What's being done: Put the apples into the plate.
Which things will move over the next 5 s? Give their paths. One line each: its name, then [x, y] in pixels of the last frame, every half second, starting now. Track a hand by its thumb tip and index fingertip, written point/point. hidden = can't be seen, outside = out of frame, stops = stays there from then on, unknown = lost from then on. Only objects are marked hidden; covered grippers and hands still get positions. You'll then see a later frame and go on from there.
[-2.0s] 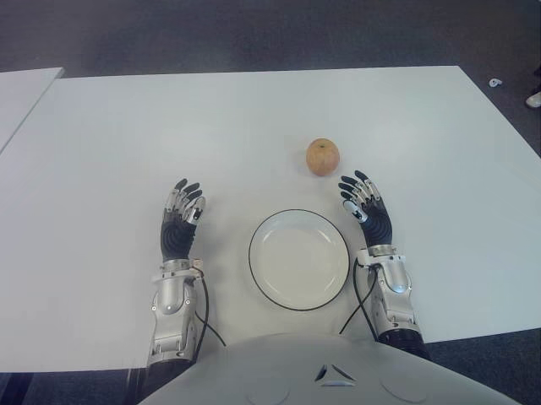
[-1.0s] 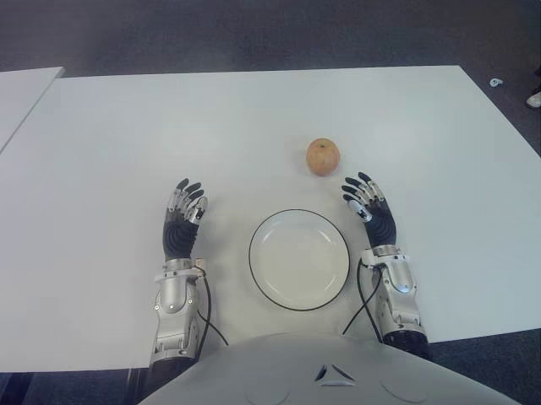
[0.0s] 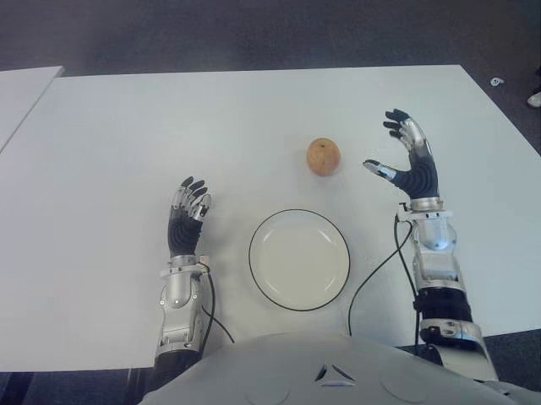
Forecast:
left robot hand: [209, 195]/[192, 177] [216, 196]/[200, 177] [216, 196]/[199, 177] [216, 197]/[199, 178] [215, 197]/[198, 178] [214, 198]/[197, 179] [212, 198]/[194, 179] [214, 199]/[196, 179] [216, 200]/[198, 179] [218, 204]/[200, 182] [221, 209]/[202, 187]
right robot hand: [364, 163]/[394, 110] [341, 142]/[369, 79] [314, 129]/[328, 74] [304, 128]/[315, 83] [300, 134]/[309, 96] [297, 139]/[306, 103] [298, 142]/[307, 106] [297, 151]/[305, 116] [296, 161]/[304, 128] [296, 167]/[306, 135] [296, 167]/[306, 134]

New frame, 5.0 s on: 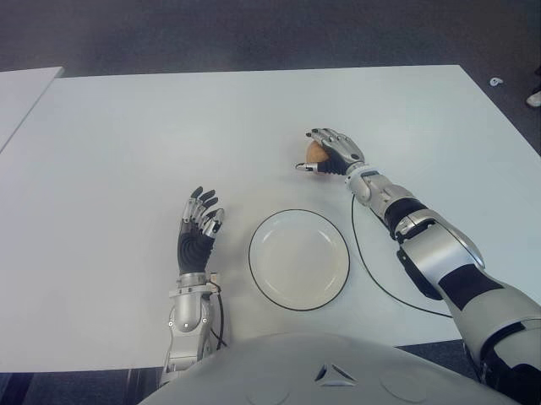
left robot hand: [221, 209]/[202, 187] [223, 212]/[202, 189] [226, 215]/[205, 191] [228, 216]/[207, 192] [230, 217]/[208, 192] [222, 215]/[203, 193] [217, 214]/[201, 194] [213, 215]/[202, 195] [211, 209]/[207, 190] stops
right robot hand: [296, 167]/[306, 134] [295, 166]/[307, 134] [295, 166]/[307, 134] [296, 166]/[308, 134] [298, 166]/[310, 134] [303, 172]/[315, 141] stops

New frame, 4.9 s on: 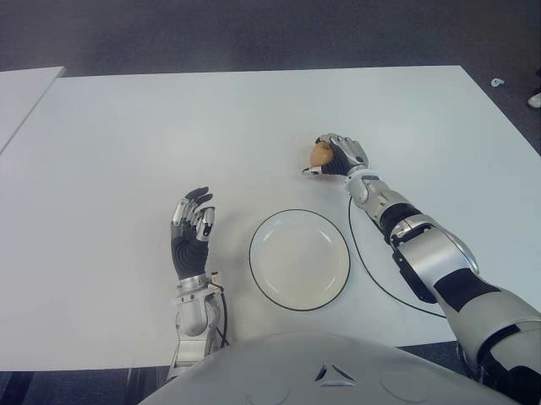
red-yellow apple: [326, 157] [326, 157] [335, 153] [336, 138] [334, 128] [331, 133] [324, 148] [327, 164] [337, 181] [347, 198] [335, 221]
right robot hand: [303, 171]/[316, 142] [303, 173]/[315, 142] [314, 172]/[324, 138] [316, 161]/[322, 124] [316, 153]/[318, 113] [314, 159]/[313, 118] [311, 176]/[305, 131] [317, 196]/[304, 148] [330, 216]/[310, 167] [343, 237]/[316, 186] [335, 261]/[303, 212]

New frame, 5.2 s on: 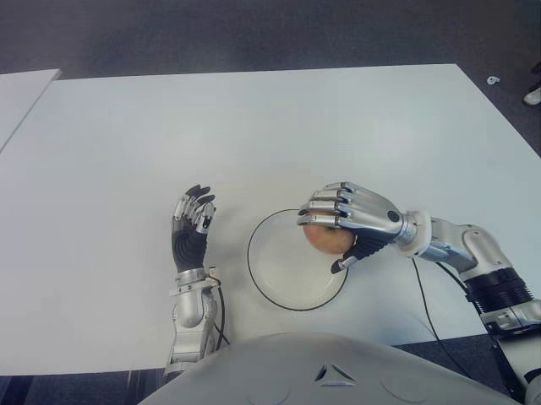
red-yellow apple: [330, 230] [310, 240] [298, 240] [292, 238] [292, 233] [292, 230] [293, 233] [284, 250] [286, 249] stops
right robot hand: [332, 271]/[298, 223] [315, 279]/[279, 235] [304, 280]/[268, 237] [299, 277]/[263, 235] [297, 272]/[263, 228] [295, 271]/[263, 224] [297, 275]/[265, 224] [297, 274]/[254, 219] [297, 274]/[254, 218] [297, 274]/[254, 218] [300, 233]/[272, 172]

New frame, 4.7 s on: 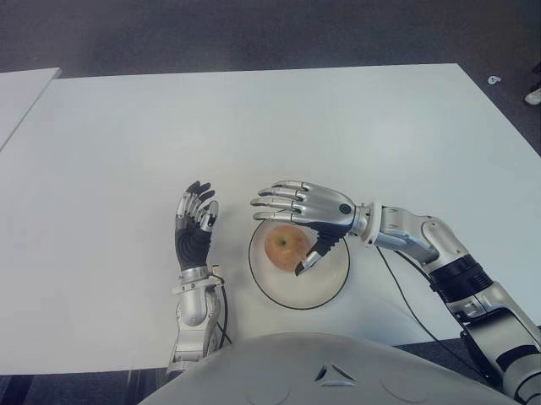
left robot hand: [214, 202]/[210, 184] [214, 202]/[209, 183] [210, 200]/[205, 182] [203, 198]/[194, 180] [197, 196]/[184, 178] [194, 196]/[181, 179] [192, 197]/[179, 179] [190, 197]/[177, 179] stops
right robot hand: [297, 273]/[254, 217] [303, 206]/[285, 142] [321, 150]/[316, 101] [353, 154]/[342, 119] [385, 159]/[368, 136] [383, 163]/[370, 142] [373, 168]/[365, 145] [364, 173]/[361, 148] [361, 178]/[358, 151] [359, 185]/[359, 158] [358, 195]/[366, 168]

